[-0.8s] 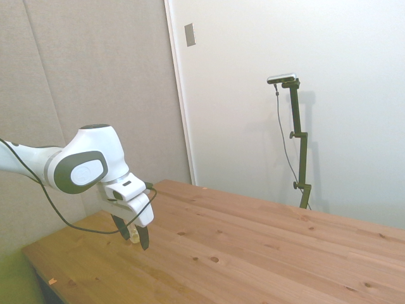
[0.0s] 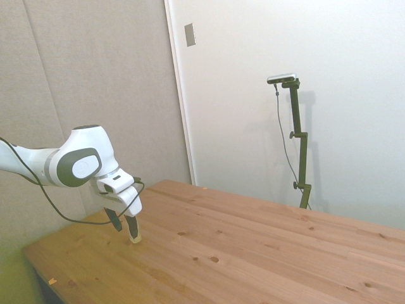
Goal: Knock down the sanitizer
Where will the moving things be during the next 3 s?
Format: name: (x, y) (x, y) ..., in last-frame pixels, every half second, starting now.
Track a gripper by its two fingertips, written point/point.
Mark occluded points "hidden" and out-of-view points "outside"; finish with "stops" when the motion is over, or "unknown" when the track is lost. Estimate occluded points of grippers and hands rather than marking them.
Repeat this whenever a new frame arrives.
clear sanitizer pump bottle: (132, 224) (132, 224) (135, 222) (149, 222) (166, 226) stops
gripper: (135, 233)/(120, 227) (127, 228)/(119, 225) (124, 223)/(123, 223) (137, 214)/(137, 214) (161, 205)/(161, 205) (161, 206)/(161, 206) (147, 210)/(143, 209)

